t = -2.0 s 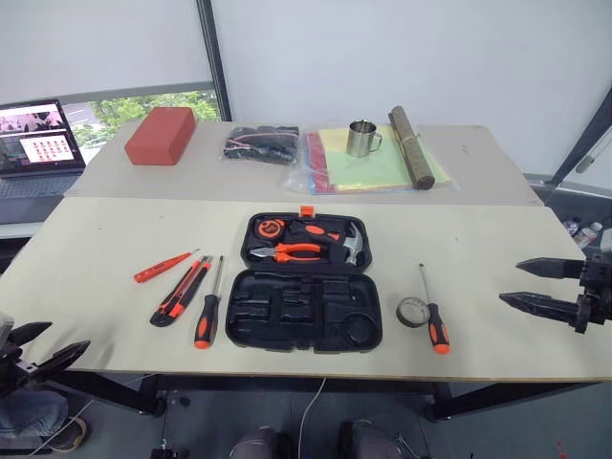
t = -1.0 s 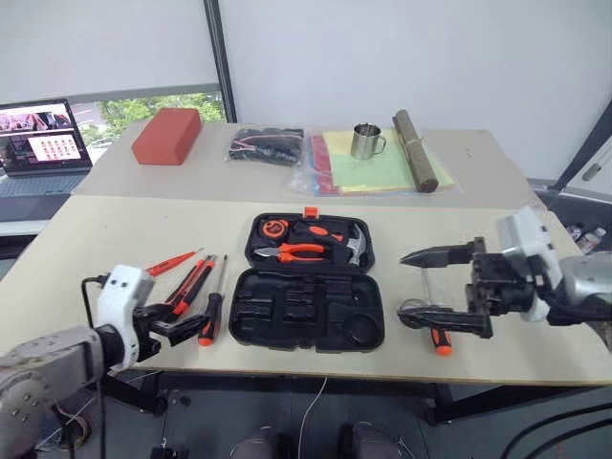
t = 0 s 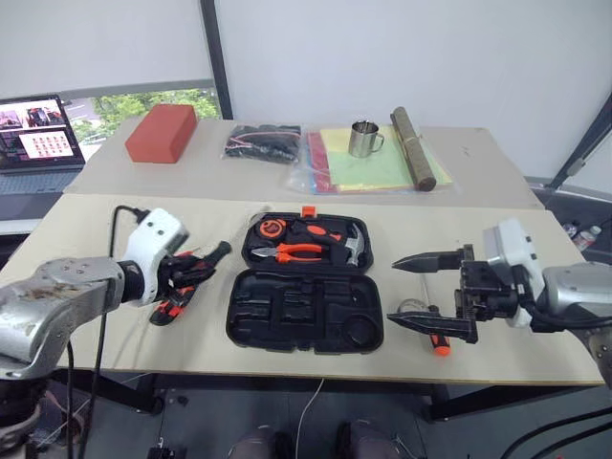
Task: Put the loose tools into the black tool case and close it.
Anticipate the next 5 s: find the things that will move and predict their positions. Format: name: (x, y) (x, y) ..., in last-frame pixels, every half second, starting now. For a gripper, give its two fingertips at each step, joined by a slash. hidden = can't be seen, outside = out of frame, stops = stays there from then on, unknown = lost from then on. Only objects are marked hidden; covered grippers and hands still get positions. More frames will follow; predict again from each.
black tool case: (306, 284) (307, 281) (308, 278) (308, 277) (308, 277) (309, 277) (309, 276) (307, 277) (306, 277) (294, 276) (306, 277)
black and orange screwdriver: (220, 252) (298, 276) (301, 274) (298, 273) (298, 274) (298, 274) (298, 275) (296, 275) (295, 275) (282, 276) (293, 275)
black and orange screwdriver: (435, 315) (437, 313) (439, 312) (440, 312) (440, 312) (440, 312) (441, 312) (439, 312) (438, 312) (439, 273) (314, 283)
roll of tape: (414, 313) (415, 311) (417, 310) (418, 310) (418, 310) (419, 310) (420, 310) (418, 310) (416, 311) (403, 303) (416, 311)
left gripper: (201, 259)/(216, 271) (274, 272)/(269, 282) (282, 269)/(277, 278) (294, 268)/(289, 275) (305, 269)/(301, 276) (305, 271)/(301, 277) (306, 273)/(301, 279) (300, 263)/(295, 286) (295, 252)/(289, 294) (254, 263)/(256, 304) (237, 273)/(235, 318)
right gripper: (391, 266)/(386, 317) (396, 268)/(384, 312) (402, 273)/(387, 317) (403, 271)/(387, 314) (402, 271)/(385, 314) (402, 274)/(384, 316) (402, 275)/(383, 317) (425, 299)/(401, 323) (447, 323)/(419, 329) (453, 281)/(435, 287) (316, 278)/(312, 286)

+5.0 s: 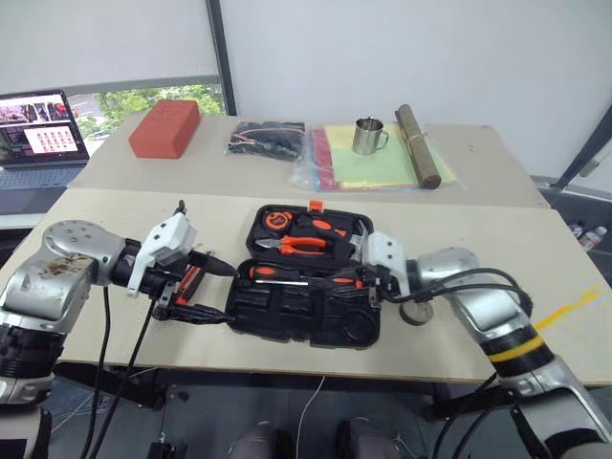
orange voltage tester pen: (169, 261) (164, 263) (162, 264) (161, 265) (159, 265) (156, 265) (157, 264) (160, 263) (181, 266) (232, 277) (283, 288)
left gripper: (237, 273)/(235, 318) (239, 266)/(238, 310) (242, 259)/(241, 302) (244, 258)/(242, 301) (243, 257)/(242, 300) (194, 266)/(202, 303) (130, 275)/(151, 300) (150, 260)/(164, 278) (178, 263)/(185, 272) (226, 274)/(227, 282) (273, 286)/(269, 293)
right gripper: (316, 278)/(312, 286) (330, 271)/(328, 303) (320, 271)/(315, 297) (308, 286)/(305, 295) (300, 279)/(298, 283) (311, 266)/(308, 282) (329, 246)/(323, 282) (345, 253)/(334, 297) (359, 261)/(345, 308) (369, 270)/(352, 316) (379, 279)/(360, 323)

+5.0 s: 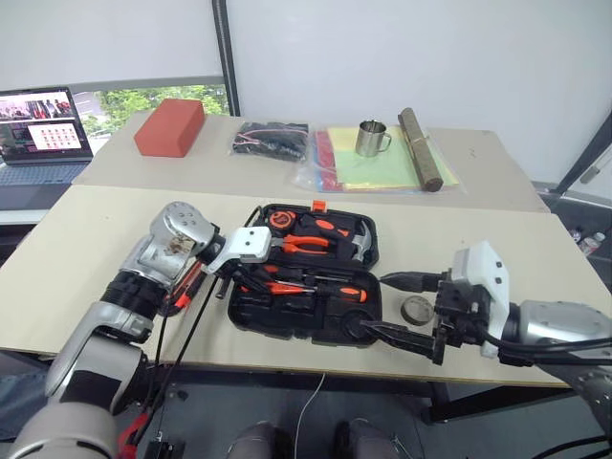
orange voltage tester pen: (283, 288) (282, 291) (284, 290) (283, 292) (286, 293) (299, 291) (280, 286) stops
left gripper: (273, 286)/(269, 293) (270, 296)/(267, 301) (282, 273)/(279, 277) (283, 285)/(280, 289) (275, 289)/(274, 293) (295, 290)/(293, 295) (265, 282)/(263, 287) (284, 275)/(281, 279) (236, 272)/(243, 285) (188, 269)/(205, 290) (151, 286)/(176, 305)
right gripper: (379, 279)/(360, 323) (380, 277)/(359, 318) (383, 281)/(361, 321) (382, 273)/(361, 312) (380, 276)/(358, 314) (377, 278)/(356, 316) (379, 278)/(357, 317) (375, 278)/(354, 317) (365, 272)/(347, 311) (356, 266)/(341, 305) (344, 269)/(332, 309)

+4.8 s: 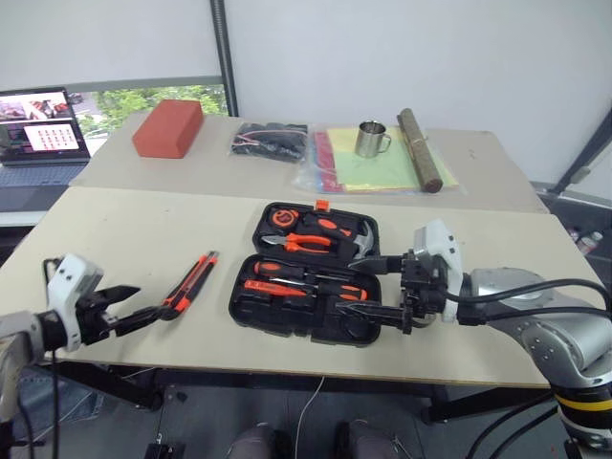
orange and black utility knife: (189, 286) (184, 288) (224, 287) (275, 284) (282, 295) (284, 303) (286, 312) (289, 311) stops
left gripper: (141, 289)/(164, 311) (167, 282)/(193, 296) (215, 279)/(228, 296) (269, 275)/(264, 299) (265, 286)/(260, 304) (256, 294)/(252, 306) (248, 301)/(244, 308) (265, 293)/(261, 298) (275, 297)/(271, 302) (278, 304)/(274, 308) (285, 297)/(280, 309)
right gripper: (347, 266)/(335, 305) (338, 273)/(328, 315) (345, 278)/(334, 322) (356, 282)/(344, 327) (362, 282)/(347, 325) (366, 283)/(348, 325) (370, 284)/(350, 324) (372, 283)/(351, 322) (373, 282)/(352, 320) (374, 283)/(352, 320) (385, 289)/(362, 325)

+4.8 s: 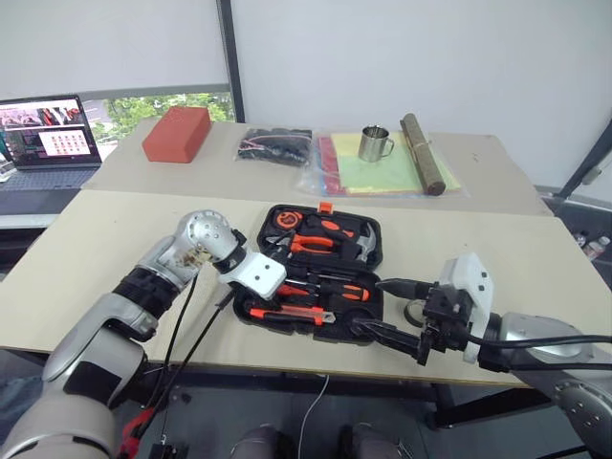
black tool case: (313, 274) (313, 274) (313, 274) (315, 274) (313, 274) (313, 274) (315, 274) (315, 274) (317, 292) (321, 304) (319, 305)
black and orange screwdriver: (301, 273) (301, 273) (301, 273) (303, 273) (301, 273) (301, 273) (303, 273) (303, 273) (305, 290) (307, 304) (304, 305)
black and orange screwdriver: (323, 288) (323, 288) (323, 288) (325, 288) (323, 288) (323, 288) (325, 288) (325, 288) (330, 306) (334, 319) (331, 320)
orange voltage tester pen: (282, 289) (282, 289) (282, 289) (284, 289) (282, 289) (282, 289) (284, 289) (284, 289) (284, 309) (288, 326) (285, 328)
orange and black utility knife: (291, 314) (291, 314) (291, 314) (293, 315) (291, 314) (290, 314) (292, 314) (292, 314) (295, 336) (301, 355) (299, 356)
roll of tape: (421, 313) (421, 312) (421, 312) (423, 313) (406, 301) (382, 304) (361, 324) (362, 324) (370, 347) (379, 360) (377, 362)
left gripper: (281, 305)/(277, 310) (291, 286)/(285, 307) (300, 267)/(292, 304) (306, 259)/(296, 306) (305, 267)/(292, 312) (302, 273)/(288, 318) (299, 274)/(284, 323) (222, 265)/(221, 269) (243, 290)/(241, 295) (242, 318)/(240, 323) (256, 279)/(255, 283)
right gripper: (375, 285)/(353, 321) (400, 295)/(377, 330) (425, 306)/(401, 339) (426, 308)/(407, 331) (398, 301)/(392, 306) (377, 303)/(371, 315) (362, 317)/(354, 341) (407, 288)/(406, 291) (394, 310)/(393, 314) (400, 317)/(399, 320) (388, 285)/(388, 290)

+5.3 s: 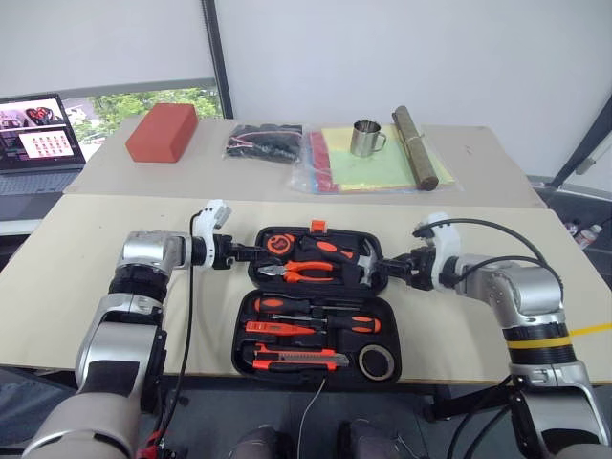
black tool case: (318, 305) (314, 302) (329, 264) (332, 265) (329, 298) (326, 311) (337, 301) (341, 294) (343, 294) (343, 294) (330, 287)
black and orange screwdriver: (302, 306) (300, 304) (311, 276) (315, 267) hidden hidden hidden hidden hidden hidden hidden
black and orange screwdriver: (330, 321) (327, 318) (339, 289) (341, 280) hidden hidden hidden hidden hidden hidden hidden
orange voltage tester pen: (284, 329) (282, 326) (296, 295) (300, 284) hidden hidden hidden hidden hidden hidden hidden
orange and black utility knife: (297, 358) (295, 355) (310, 320) (312, 308) hidden hidden hidden hidden hidden hidden hidden
roll of tape: (376, 362) (372, 357) (382, 322) (382, 314) hidden hidden hidden hidden hidden hidden hidden
left gripper: (269, 251)/(268, 256) (254, 249)/(253, 253) (264, 217)/(264, 222) (250, 218)/(256, 226) (207, 248)/(223, 264) (240, 246)/(251, 261) (283, 259)/(285, 267) (322, 267)/(320, 272) (337, 280)/(335, 285) (339, 283)/(337, 288) (344, 278)/(342, 283)
right gripper: (376, 262)/(376, 267) (377, 256)/(377, 261) (396, 228)/(394, 232) (414, 247)/(407, 258) (429, 309)/(413, 332) (410, 360)/(401, 374) (403, 326)/(401, 330) (398, 297)/(397, 301) (387, 313)/(386, 317) (390, 327)/(389, 330) (364, 287)/(363, 291)

